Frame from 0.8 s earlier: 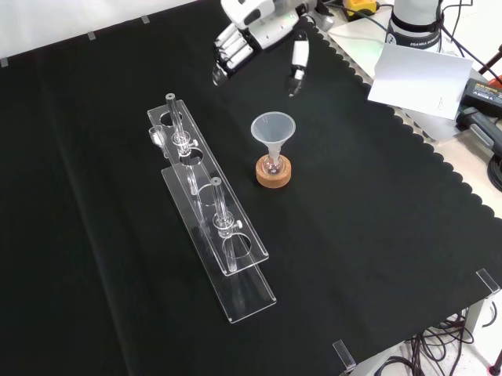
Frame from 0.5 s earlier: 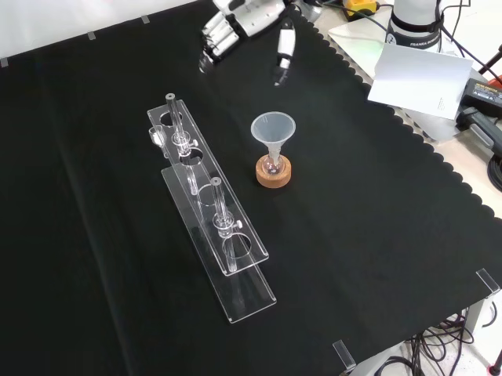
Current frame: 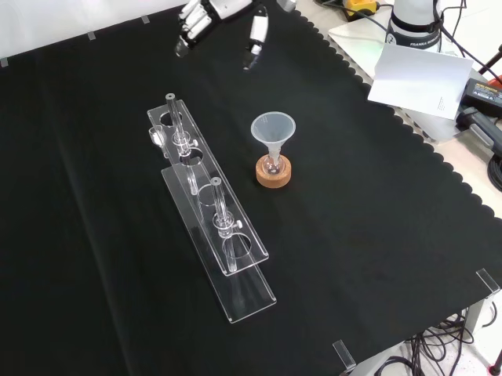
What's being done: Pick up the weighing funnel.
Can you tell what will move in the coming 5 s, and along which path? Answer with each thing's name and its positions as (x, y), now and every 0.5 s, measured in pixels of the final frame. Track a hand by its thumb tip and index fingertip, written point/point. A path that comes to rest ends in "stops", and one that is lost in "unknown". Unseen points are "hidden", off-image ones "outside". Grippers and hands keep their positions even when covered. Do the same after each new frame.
white five-fingered robot hand: (246, 69)/(180, 56) (221, 67)/(160, 57) (201, 78)/(142, 70) (191, 91)/(133, 87) (187, 106)/(131, 105) (184, 116)/(130, 119) (183, 119)/(131, 125) (182, 123)/(132, 130) (181, 125)/(132, 134) (180, 127)/(131, 136) (178, 129)/(133, 138)

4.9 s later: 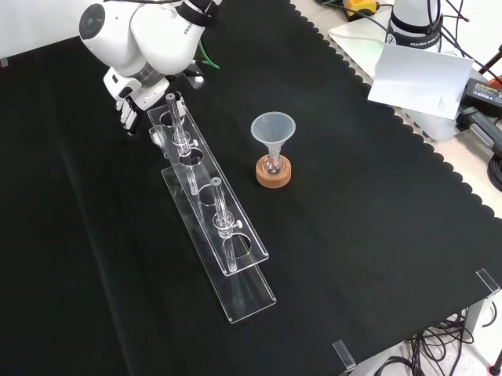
clear glass weighing funnel: (158, 139) (158, 139) (158, 139) (157, 140) (155, 141) (155, 142) (155, 140) (155, 133) (152, 121) (154, 109) (166, 95)
white five-fingered robot hand: (178, 129)/(133, 138) (177, 130)/(134, 139) (175, 130)/(136, 140) (171, 131)/(137, 141) (166, 133)/(138, 141) (166, 133)/(141, 142) (166, 131)/(143, 139) (166, 125)/(142, 131) (166, 113)/(137, 117) (169, 103)/(139, 105) (181, 95)/(151, 91)

